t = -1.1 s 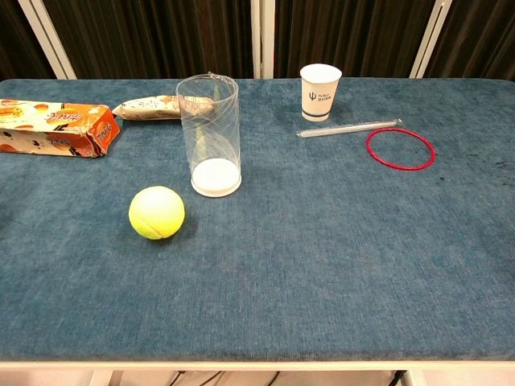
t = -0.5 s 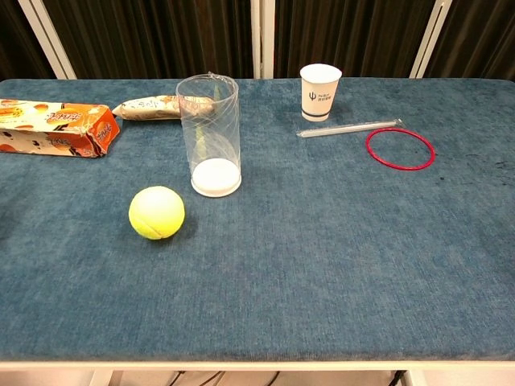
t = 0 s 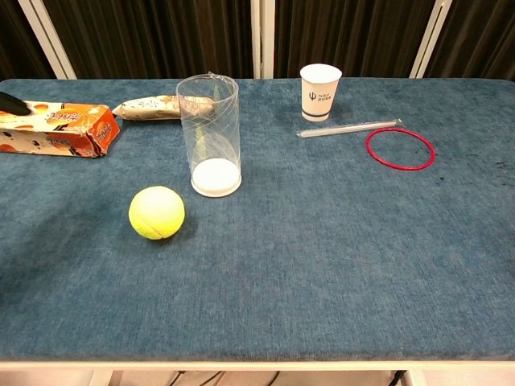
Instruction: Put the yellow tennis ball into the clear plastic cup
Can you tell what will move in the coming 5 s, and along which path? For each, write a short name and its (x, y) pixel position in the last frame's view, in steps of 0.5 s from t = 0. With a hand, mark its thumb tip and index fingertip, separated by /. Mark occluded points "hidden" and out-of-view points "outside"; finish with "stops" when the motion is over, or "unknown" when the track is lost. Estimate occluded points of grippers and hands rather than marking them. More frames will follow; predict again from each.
yellow tennis ball: (157, 212) (157, 212) (156, 214) (152, 209) (126, 138) (109, 53) (182, 51) (205, 74) (216, 164) stops
white and black robot hand: (0, 211)/(31, 113) (95, 244)/(149, 154) (137, 254)/(182, 188) (150, 242)/(181, 196) (130, 171)/(151, 118) (118, 88)/(132, 27) (189, 86)/(206, 29) (207, 88)/(225, 29) (171, 98)/(195, 33) (67, 102)/(87, 35) outside

